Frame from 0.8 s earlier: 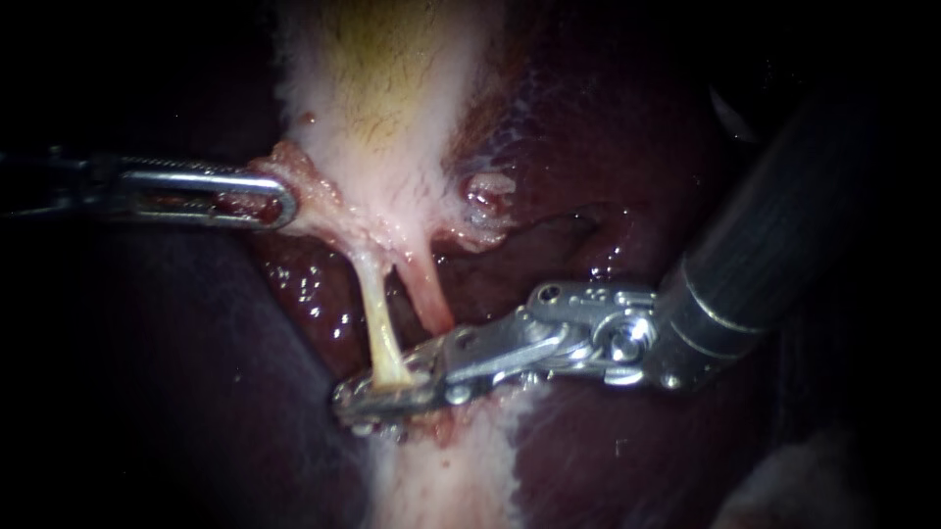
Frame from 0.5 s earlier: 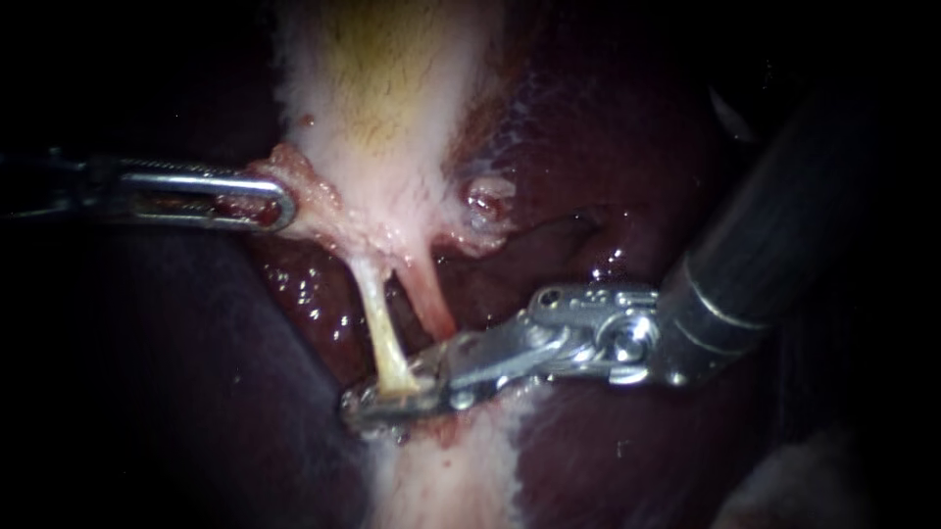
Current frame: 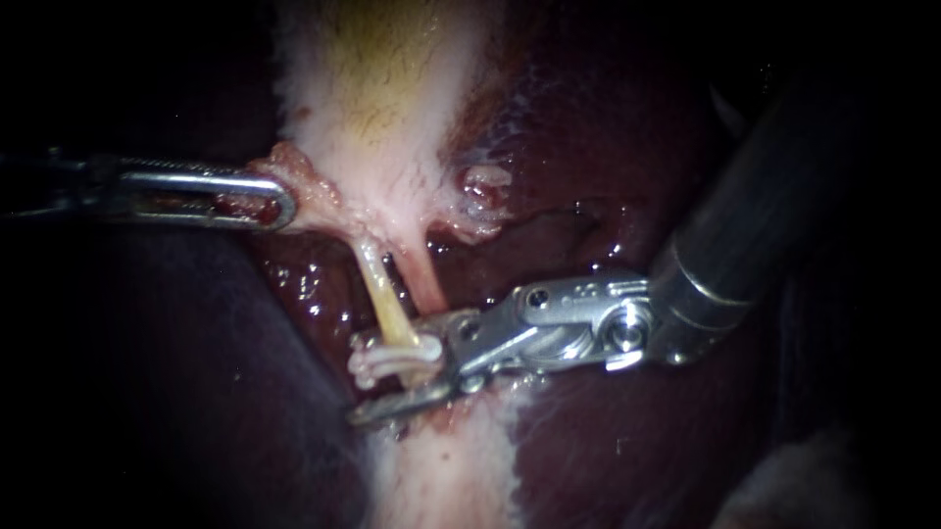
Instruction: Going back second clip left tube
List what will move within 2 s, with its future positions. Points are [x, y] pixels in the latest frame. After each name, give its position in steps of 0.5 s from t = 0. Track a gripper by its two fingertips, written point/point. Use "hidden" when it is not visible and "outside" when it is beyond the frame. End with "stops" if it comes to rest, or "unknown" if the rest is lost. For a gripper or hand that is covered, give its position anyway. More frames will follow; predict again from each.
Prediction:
right gripper: [357, 357]/[353, 417] [401, 319]/[402, 397] [471, 277]/[473, 368] [542, 244]/[543, 338] [551, 238]/[556, 332]

